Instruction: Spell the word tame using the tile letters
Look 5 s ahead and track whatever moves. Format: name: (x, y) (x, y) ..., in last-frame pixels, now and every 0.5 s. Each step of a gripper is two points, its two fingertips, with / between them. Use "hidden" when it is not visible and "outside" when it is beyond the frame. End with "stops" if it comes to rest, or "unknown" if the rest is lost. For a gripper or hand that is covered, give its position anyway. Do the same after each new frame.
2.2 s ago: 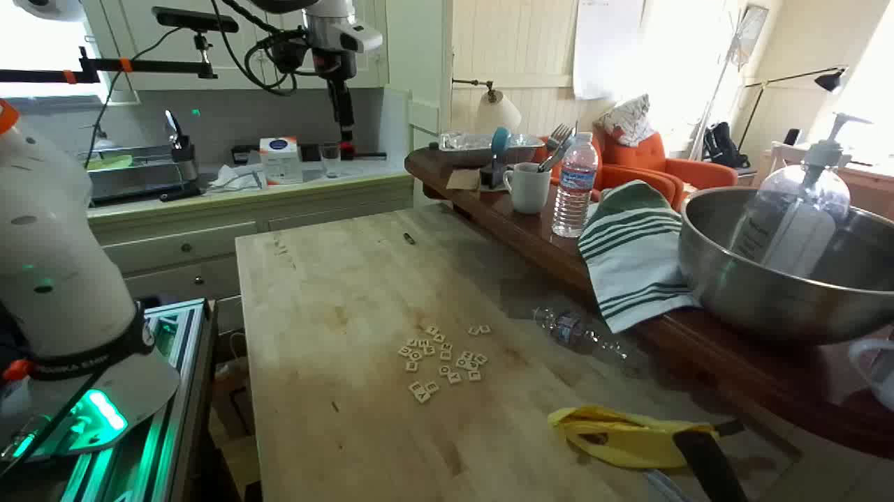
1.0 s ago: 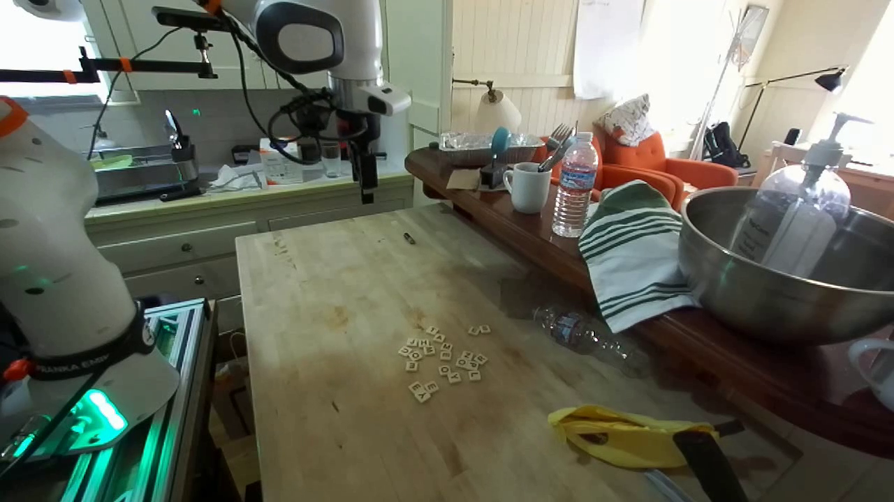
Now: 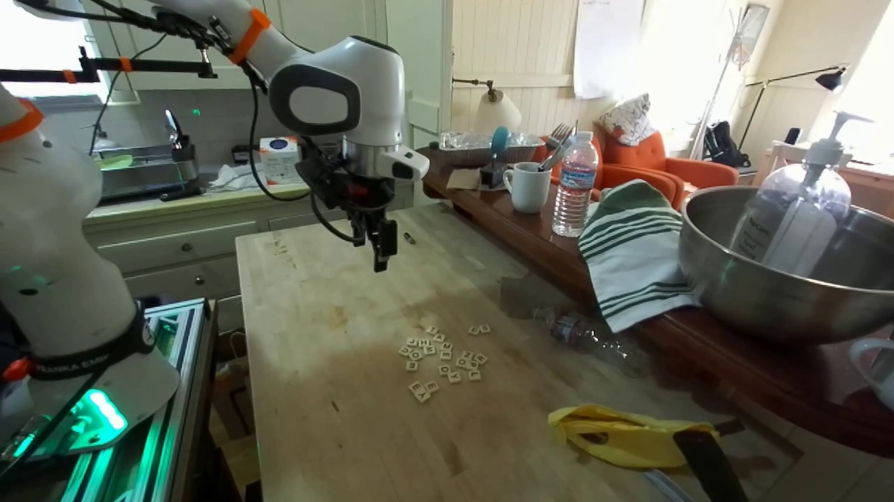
gripper: (380, 271)/(360, 248) (382, 280)/(358, 260) (399, 306)/(385, 298) (419, 321)/(419, 321) (429, 330)/(429, 329) (433, 333)/(433, 333) (433, 323)/(432, 323) (430, 314)/(429, 314) (434, 304)/(433, 303) (438, 321)/(438, 321) (437, 339)/(436, 339)

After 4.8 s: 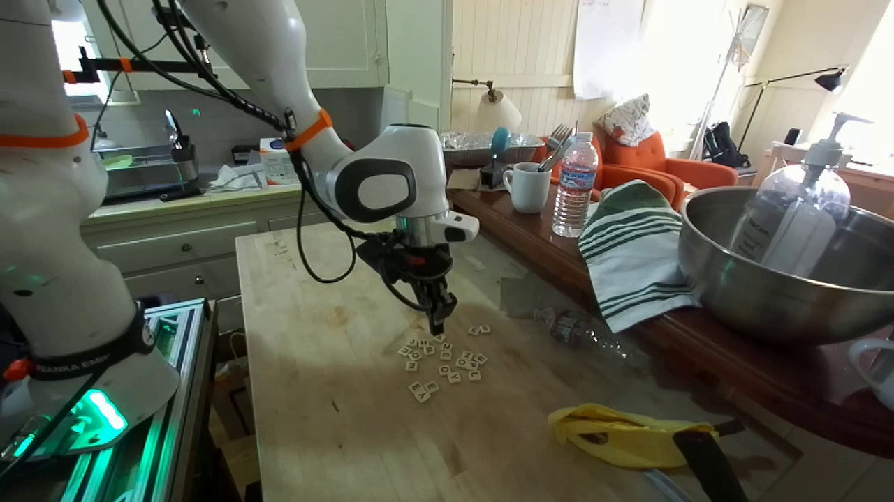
cream letter tile: (440, 337) (440, 337) hidden hidden hidden hidden hidden (440, 319) hidden hidden hidden

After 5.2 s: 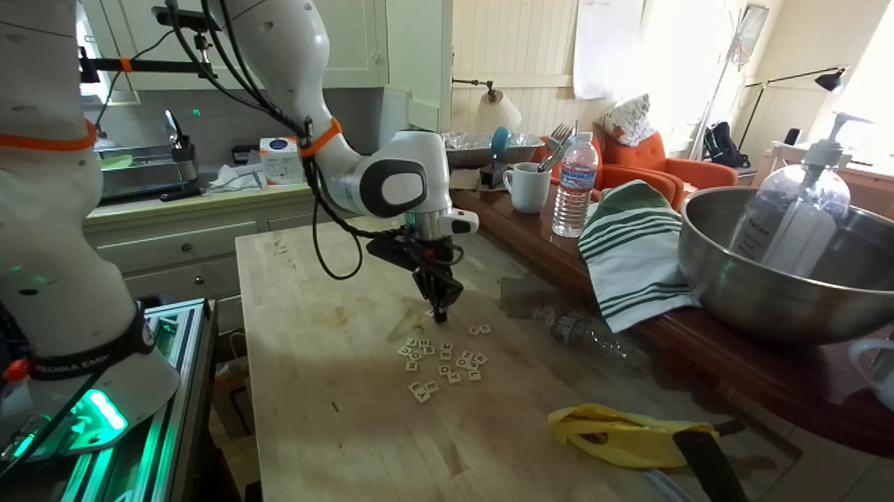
gripper: (442, 321)/(442, 321) (441, 321)/(441, 320) (440, 318)/(440, 318) (439, 317)/(439, 317) (441, 310)/(440, 310) (444, 294)/(444, 294) (436, 325)/(435, 325) (437, 336)/(436, 336) (447, 342)/(446, 341) (452, 345)/(452, 345) (455, 346)/(455, 345)

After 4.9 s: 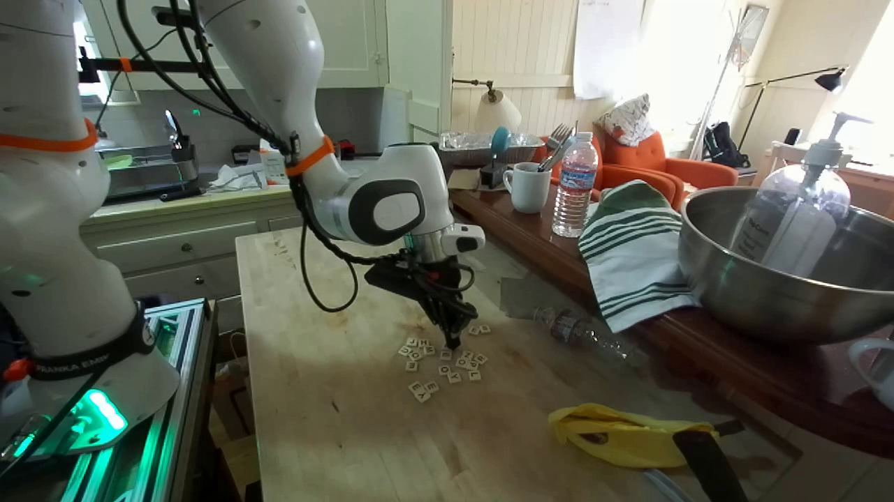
cream letter tile: (447, 346) (448, 343) hidden hidden hidden hidden hidden (443, 318) stops
gripper: (455, 346)/(455, 346) (454, 341)/(454, 341) (452, 333)/(451, 333) (448, 326)/(448, 326) (448, 322)/(448, 322) (449, 321)/(449, 321) (449, 321)/(449, 320) (449, 319)/(448, 319) (448, 318)/(448, 318) (456, 309)/(456, 309) (462, 310)/(462, 310)

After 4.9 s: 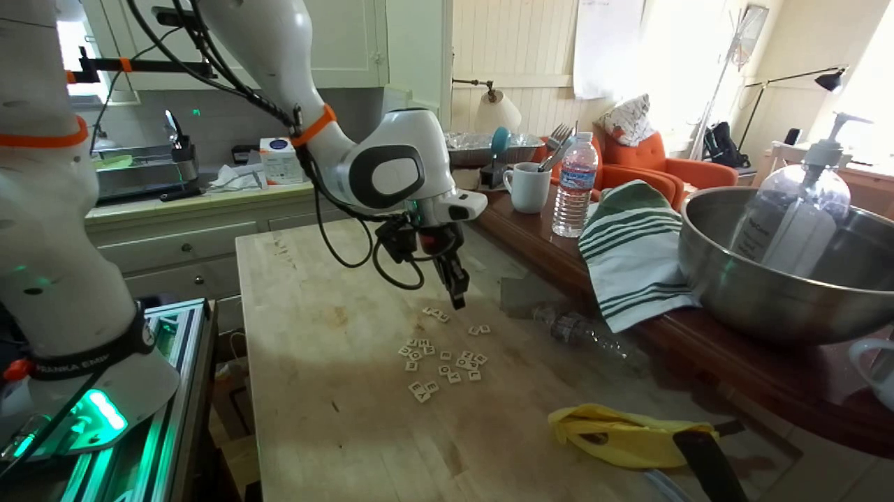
gripper: (460, 307)/(460, 307) (469, 320)/(469, 320) (476, 325)/(476, 324) (478, 330)/(478, 330) (476, 331)/(476, 331) (473, 327)/(473, 327) (466, 324)/(466, 324) (457, 326)/(456, 326) (454, 325)/(454, 325) stops

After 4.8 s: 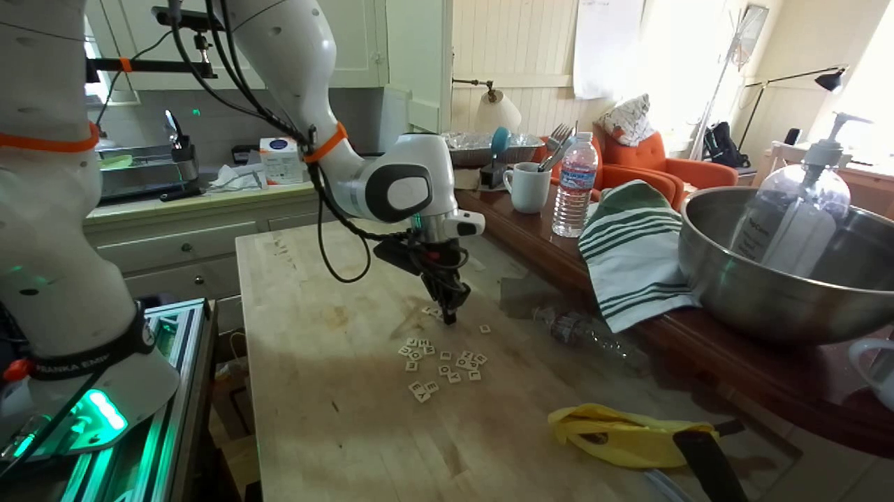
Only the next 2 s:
gripper: (451, 322)/(451, 322) (448, 320)/(448, 320) (451, 310)/(450, 310) (446, 296)/(433, 289) (439, 296)/(414, 280)

